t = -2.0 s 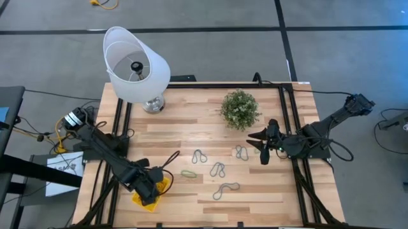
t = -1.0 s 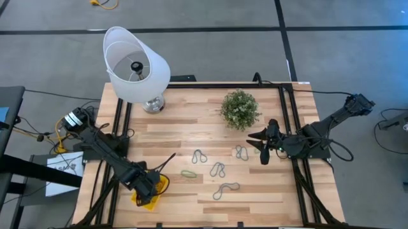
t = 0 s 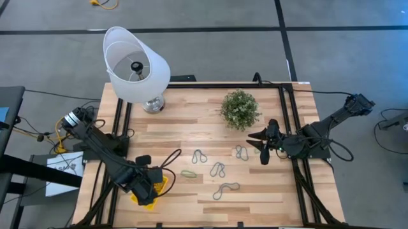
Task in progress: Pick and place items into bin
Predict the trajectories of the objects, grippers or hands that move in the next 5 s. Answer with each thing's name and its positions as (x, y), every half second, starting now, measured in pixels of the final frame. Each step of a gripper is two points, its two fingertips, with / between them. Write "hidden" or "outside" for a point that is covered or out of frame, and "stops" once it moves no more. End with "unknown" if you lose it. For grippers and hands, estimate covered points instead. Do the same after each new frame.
gray rubber band: (242, 153) (242, 153) (242, 153) (242, 153) (242, 153) hidden hidden hidden (184, 172) (175, 176) (164, 181)
robot's left gripper: (153, 182)/(153, 182) (154, 180)/(154, 183) (140, 167)/(140, 172) (143, 151)/(144, 157) (150, 151)/(152, 156) (154, 150)/(156, 155) (155, 152)/(156, 157) (155, 152)/(156, 157) (154, 147)/(156, 152) stops
robot's right gripper: (247, 140)/(248, 136) (247, 140)/(248, 135) (246, 137)/(248, 132) (236, 141)/(237, 137) (238, 153)/(240, 149) (236, 155)/(238, 151) (231, 151)/(233, 147) (218, 151)/(218, 151) (183, 162)/(183, 162) (151, 183)/(151, 183) (147, 185)/(147, 184)

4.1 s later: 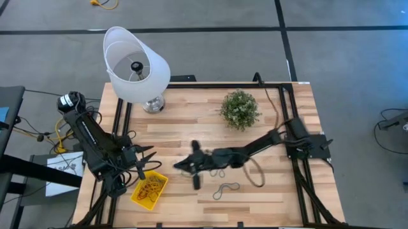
gray rubber band: (184, 172) (173, 177) (162, 182) (154, 186) (154, 186) (154, 186) (154, 186) (154, 186) (154, 186) (154, 186) hidden
gray rubber band: (217, 170) (217, 170) (217, 170) (217, 170) (217, 170) (217, 170) (213, 171) (193, 177) (173, 183) (156, 188) (153, 187)
robot's right gripper: (174, 167)/(174, 167) (148, 183)/(148, 183) (147, 185)/(146, 182) (172, 180)/(172, 176) (214, 135)/(216, 132) (219, 162)/(220, 159) (220, 167)/(221, 165) (220, 165)/(220, 165) (180, 170)/(180, 169) (150, 183)/(150, 183) (147, 184)/(147, 182)

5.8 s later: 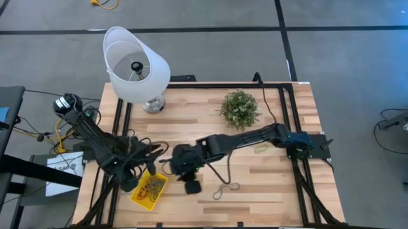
gray rubber band: hidden (200, 156) (200, 156) (200, 156) (200, 156) (189, 162) (174, 171) (155, 184) hidden hidden hidden
robot's left gripper: (161, 145)/(163, 148) (184, 140)/(187, 143) (200, 150)/(201, 153) (197, 148)/(198, 152) (198, 149)/(199, 153) (195, 155)/(195, 155) (166, 168)/(166, 168) (152, 181)/(152, 181) (144, 180)/(145, 182) (150, 181)/(150, 184) (148, 182)/(148, 187)
robot's right gripper: (177, 180)/(176, 176) (206, 150)/(206, 145) (224, 115)/(226, 111) (228, 113)/(230, 109) (255, 120)/(258, 116) (255, 135)/(258, 131) (242, 136)/(245, 133) (230, 141)/(232, 137) (228, 142)/(230, 139) (228, 142)/(230, 139) (230, 148)/(231, 145)

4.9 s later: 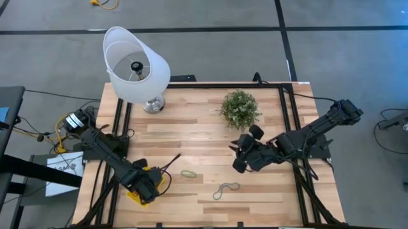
gray rubber band: (226, 190) (226, 190) (226, 190) (226, 190) (226, 190) (225, 190) (209, 188) (177, 184) (160, 185) (147, 186) (148, 185)
robot's left gripper: (149, 181)/(150, 185) (145, 172)/(146, 179) (152, 147)/(155, 154) (151, 145)/(154, 153) (152, 146)/(154, 153) (151, 147)/(154, 154) (151, 148)/(153, 155) (152, 134)/(155, 141) (150, 129)/(153, 136) stops
robot's right gripper: (230, 146)/(231, 142) (230, 169)/(231, 166) (229, 184)/(230, 180) (228, 190)/(228, 183) (225, 190)/(226, 182) (226, 186)/(226, 181) (215, 183)/(215, 183) (169, 176)/(169, 176) (146, 183)/(146, 183) (148, 184)/(147, 178) (176, 172)/(175, 166)

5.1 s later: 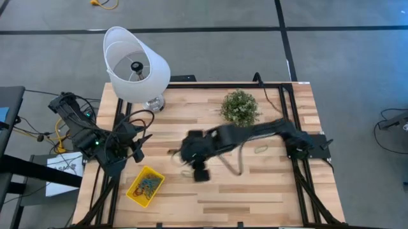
green rubber band: (189, 174) (189, 174) (189, 174) (189, 174) (189, 174) (189, 174) (188, 174) (170, 179) (152, 184) stops
robot's left gripper: (149, 127)/(152, 134) (156, 143)/(159, 149) (181, 154)/(182, 161) (190, 169)/(189, 176) (191, 169)/(190, 175) (188, 166)/(188, 171) (189, 171)/(188, 171) (168, 174)/(168, 174) (149, 179)/(149, 179) (148, 177)/(149, 181) (152, 175)/(152, 180)
robot's right gripper: (188, 166)/(187, 159) (231, 159)/(230, 152) (255, 172)/(253, 166) (255, 173)/(253, 168) (254, 173)/(253, 168) (254, 173)/(253, 168) (254, 173)/(253, 168) (251, 168)/(251, 163) (249, 166)/(249, 161) (249, 167)/(249, 163) (262, 161)/(263, 156)

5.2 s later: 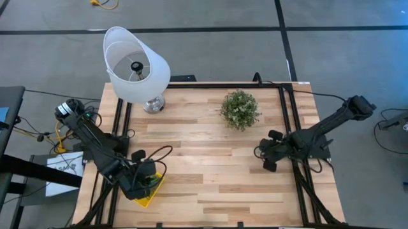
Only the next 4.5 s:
green rubber band: (261, 149) hidden hidden hidden (157, 192) (146, 186) (146, 184) stops
robot's left gripper: (154, 173)/(155, 179) (154, 172)/(155, 178) (154, 172)/(155, 178) (159, 163)/(160, 169) (160, 144)/(162, 150) (160, 142)/(162, 148) (159, 141)/(162, 147) (159, 141)/(161, 147) (140, 122)/(142, 128) (151, 140)/(152, 145)
robot's right gripper: (261, 155)/(262, 151) (261, 154)/(262, 149) (254, 152)/(254, 152) (212, 162)/(212, 162) (157, 191)/(157, 191) (147, 185)/(147, 184) (149, 185)/(148, 180) (157, 185)/(156, 175) (203, 143)/(204, 132) (238, 149)/(239, 137)

